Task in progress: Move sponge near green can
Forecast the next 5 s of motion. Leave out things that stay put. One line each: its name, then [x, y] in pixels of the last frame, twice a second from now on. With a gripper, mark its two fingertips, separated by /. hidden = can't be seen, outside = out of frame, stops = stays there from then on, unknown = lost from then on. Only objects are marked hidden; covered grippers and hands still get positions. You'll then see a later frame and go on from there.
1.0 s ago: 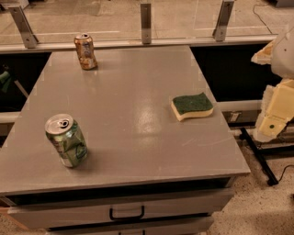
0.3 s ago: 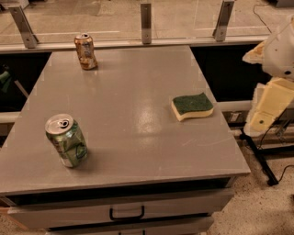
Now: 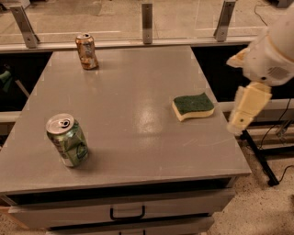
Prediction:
green and yellow sponge: [192, 106] [192, 106] [192, 106] [192, 106] [192, 107] [195, 98] [201, 86] [187, 92] [161, 101] [137, 111] [119, 119]
robot gripper: [233, 131]/[227, 62] [210, 127]/[207, 67] [195, 126]/[193, 72] [191, 123]/[189, 88] [189, 117]/[188, 94] [191, 108]/[191, 87] [197, 95]/[197, 74] [184, 103]/[182, 80] [160, 113]/[155, 89] [138, 123]/[131, 97] [120, 131]/[113, 105]

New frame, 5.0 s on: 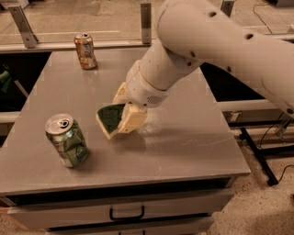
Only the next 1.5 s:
green and yellow sponge: [119, 119] [110, 124] [105, 128] [110, 132]
robot gripper: [120, 131]/[113, 105] [112, 136]/[104, 109] [107, 140]/[98, 113] [124, 143]/[109, 85]

